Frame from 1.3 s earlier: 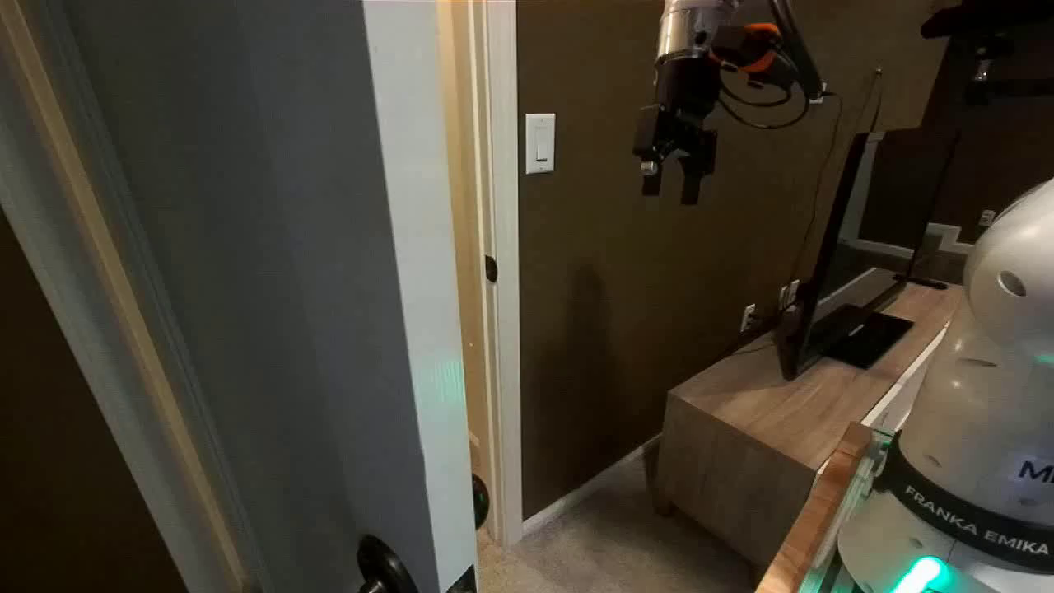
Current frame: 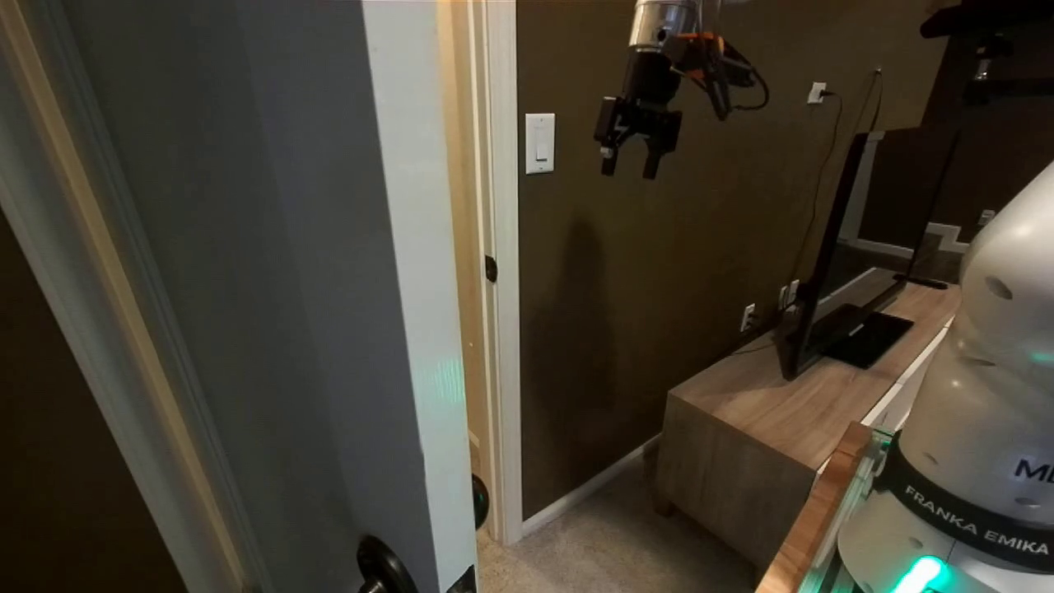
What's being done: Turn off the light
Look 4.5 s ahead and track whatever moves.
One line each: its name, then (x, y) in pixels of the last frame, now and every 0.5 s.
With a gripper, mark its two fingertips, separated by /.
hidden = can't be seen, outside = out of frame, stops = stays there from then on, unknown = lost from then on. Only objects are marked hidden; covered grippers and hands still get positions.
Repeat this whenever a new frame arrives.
gripper: (648, 178)/(609, 175) (587, 164)/(569, 165) (560, 161)/(560, 161) (558, 158)/(558, 158) (548, 158)/(548, 158) (543, 161)/(543, 162) (568, 187)/(568, 187) (607, 189)/(588, 193) (628, 165)/(587, 172) (654, 153)/(614, 156)

